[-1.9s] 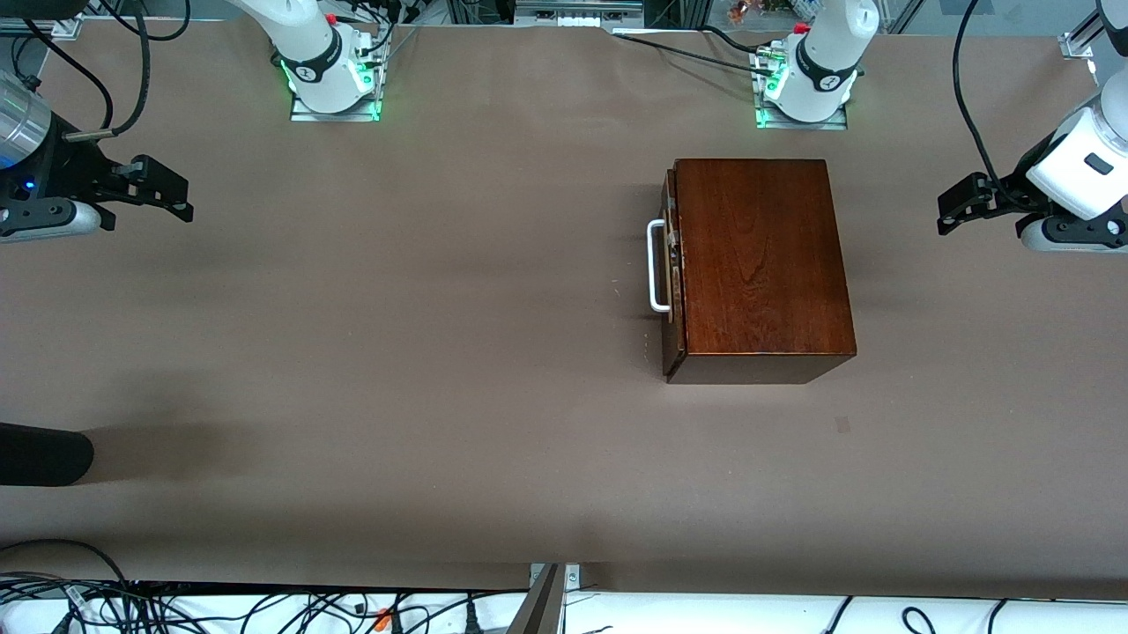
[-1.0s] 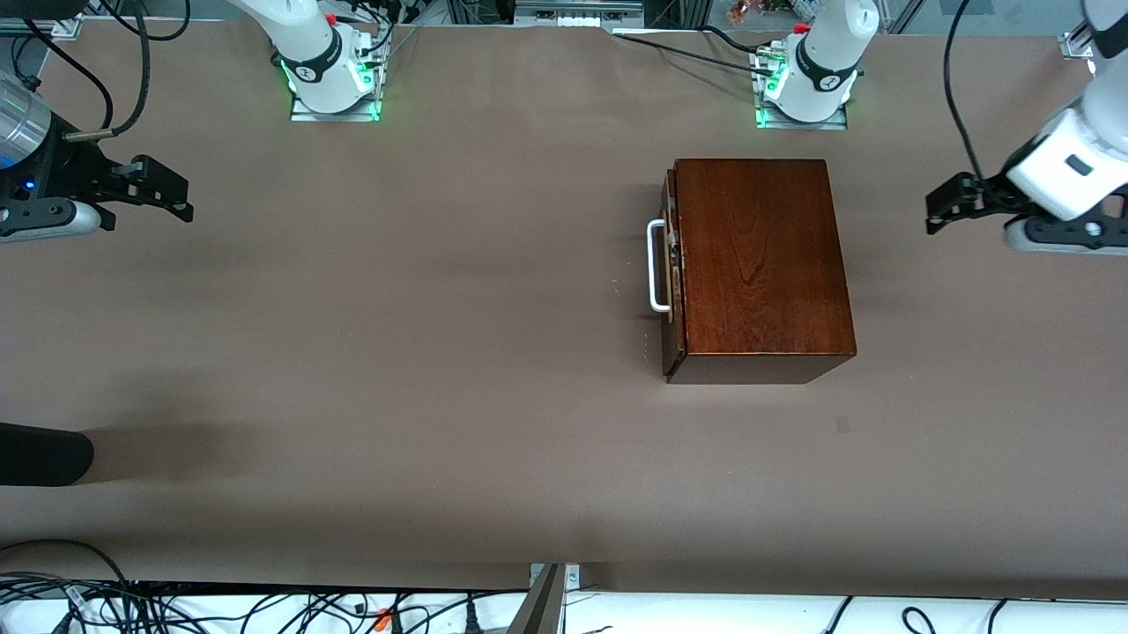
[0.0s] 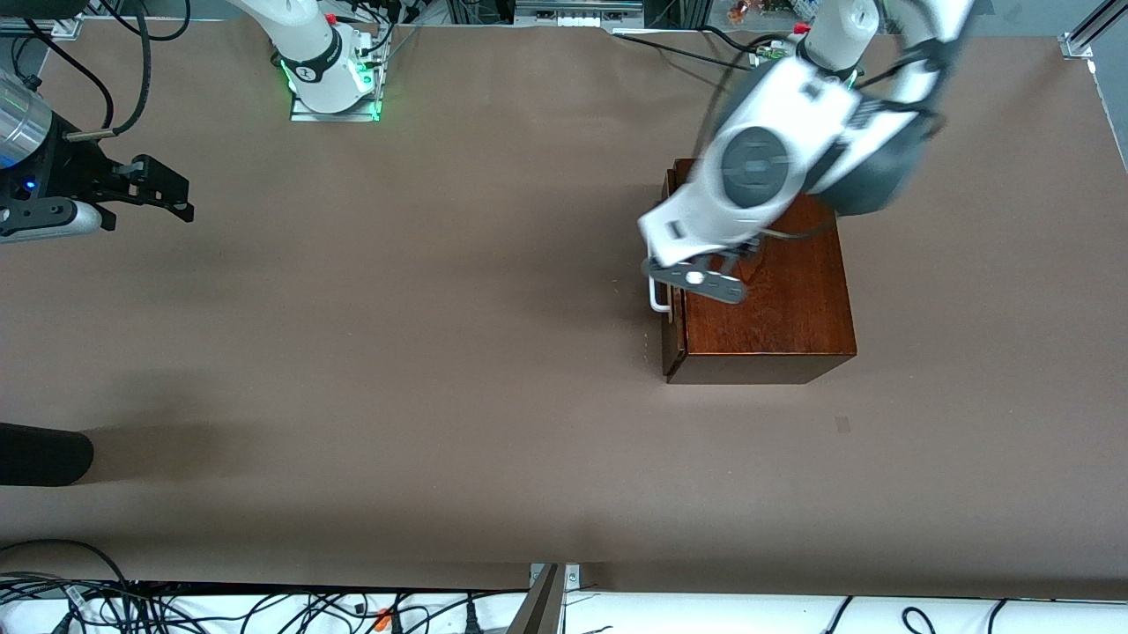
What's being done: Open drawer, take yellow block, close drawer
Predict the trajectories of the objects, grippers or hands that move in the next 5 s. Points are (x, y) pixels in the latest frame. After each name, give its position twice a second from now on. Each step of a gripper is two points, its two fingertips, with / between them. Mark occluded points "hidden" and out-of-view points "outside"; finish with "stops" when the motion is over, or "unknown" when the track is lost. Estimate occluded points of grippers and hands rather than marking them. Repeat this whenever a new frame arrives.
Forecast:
wooden drawer with white handle: (740, 266) (740, 266) (740, 266) (740, 266) (737, 266) (735, 266) (730, 266) (720, 266) (709, 266) (701, 266) (694, 266)
yellow block: hidden hidden hidden hidden hidden hidden hidden (675, 250) (665, 250) (657, 250) (650, 250)
robot's left gripper: (667, 231)/(722, 249) (618, 263)/(671, 263) (615, 281)/(665, 276) (607, 285)/(656, 279) (611, 290)/(658, 283) (605, 289)/(651, 280) (593, 289)/(640, 279) (579, 289)/(627, 279) (569, 287)/(617, 278) (562, 286)/(610, 277) (556, 285)/(605, 277)

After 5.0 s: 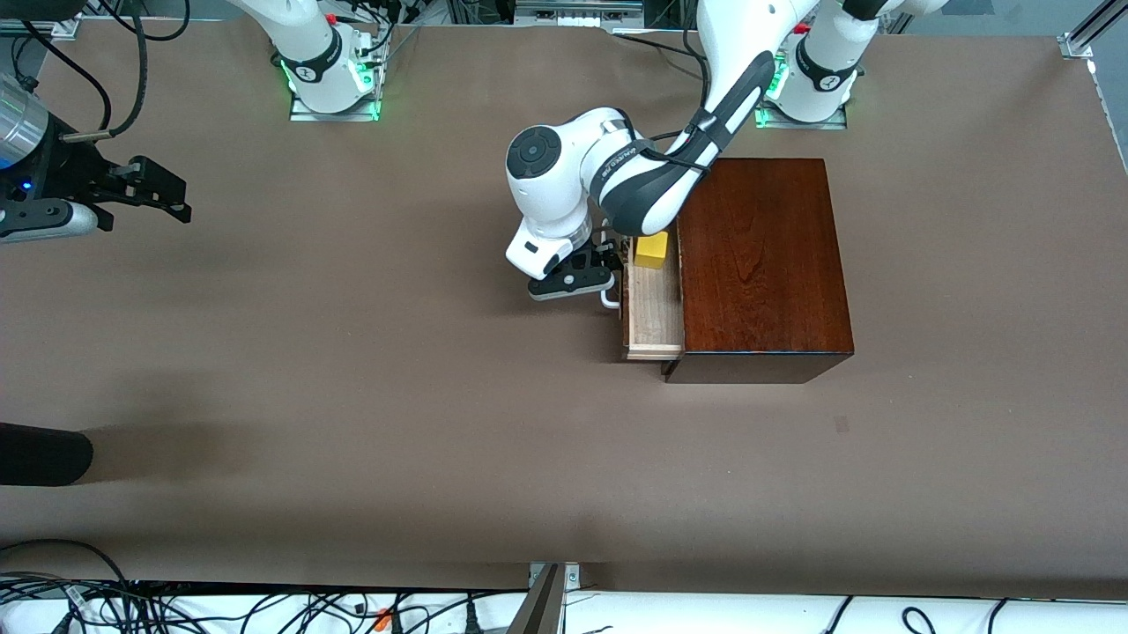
robot's left gripper: (556, 285)/(605, 277) (549, 283)/(598, 276) (542, 281)/(591, 275) (543, 278)/(592, 273) (538, 253)/(587, 248) (562, 247)/(616, 244) (701, 253)/(768, 260) (836, 228)/(909, 246) (899, 242)/(971, 250) (913, 221)/(986, 227) (914, 221)/(988, 227)
robot's right gripper: (114, 224)/(185, 217) (114, 224)/(185, 217) (114, 224)/(185, 217) (114, 224)/(185, 217) (114, 224)/(185, 217) (114, 224)/(185, 217) (116, 226)/(187, 219) (180, 251)/(246, 241) (345, 226)/(404, 196) (547, 209)/(586, 162) (626, 245)/(644, 199)

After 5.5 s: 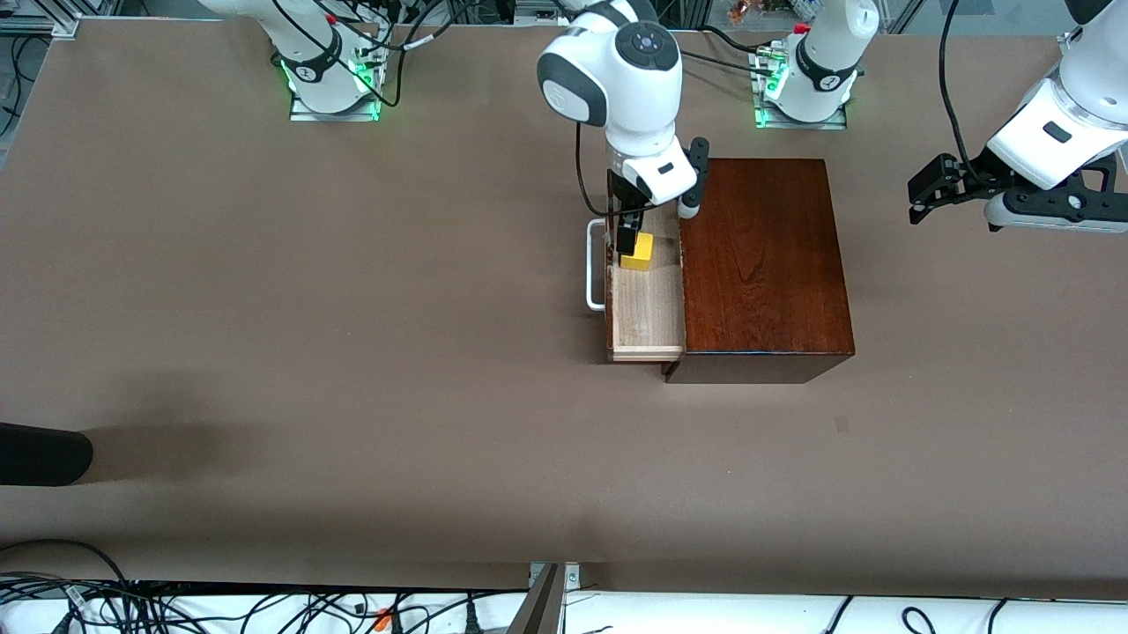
yellow block: (636, 250) (636, 250) (636, 250) (636, 250) (635, 249) (617, 241) (598, 233) (571, 230) (431, 291) (329, 305) (273, 314)
robot's right gripper: (627, 253)/(637, 211) (632, 254)/(638, 213) (633, 262)/(639, 221) (634, 265)/(639, 224) (633, 268)/(638, 228) (635, 262)/(637, 239) (629, 246)/(633, 221) (562, 245)/(576, 217) (413, 302)/(441, 274) (257, 318)/(291, 295) (252, 316)/(285, 304)

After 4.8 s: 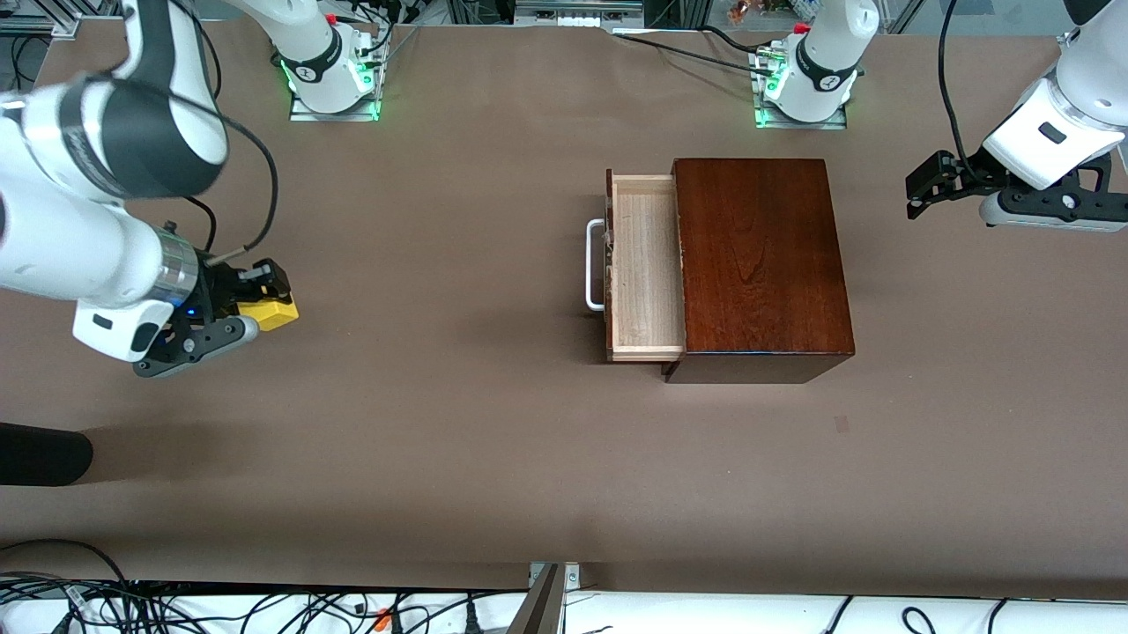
wooden drawer with white handle: (680, 266) (680, 266) (680, 266) (680, 266) (680, 266) (680, 266) (686, 266) (691, 266) (717, 266) (738, 266) (742, 266)
yellow block: (268, 310) (281, 320) (305, 337) (314, 345) stops
robot's left gripper: (912, 213)/(985, 219) (912, 213)/(985, 219) (879, 216)/(949, 224) (770, 222)/(827, 250) (628, 210)/(662, 258) (552, 229)/(558, 248) (570, 273)/(570, 273) (584, 276)/(584, 276) (615, 278)/(615, 279) (645, 289)/(645, 290) (647, 291)/(648, 299)
robot's right gripper: (251, 312)/(284, 298) (266, 321)/(297, 315) (288, 341)/(317, 338) (296, 349)/(324, 348) (298, 347)/(325, 346) (284, 348)/(332, 346) (254, 344)/(307, 342) (158, 278)/(221, 266) (139, 237)/(207, 220) (142, 235)/(209, 218) (131, 234)/(202, 218)

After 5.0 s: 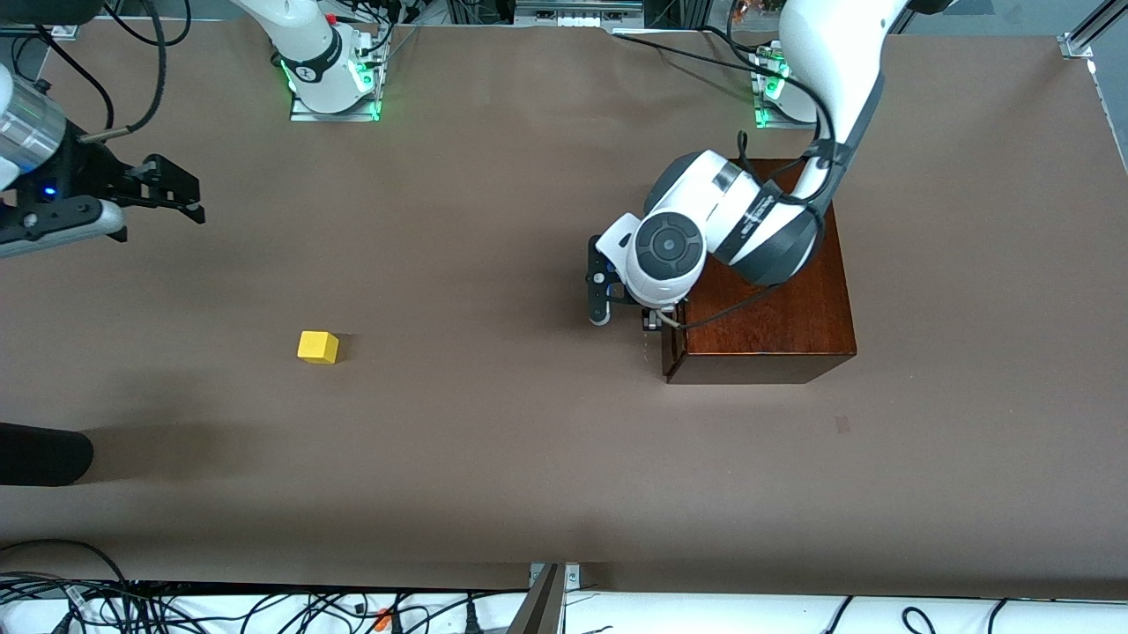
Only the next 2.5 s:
robot's left gripper: (648, 291)/(649, 302) (683, 248)/(698, 298) (792, 256)/(837, 308) (871, 244)/(943, 263) (917, 241)/(988, 244) (904, 232)/(975, 234)

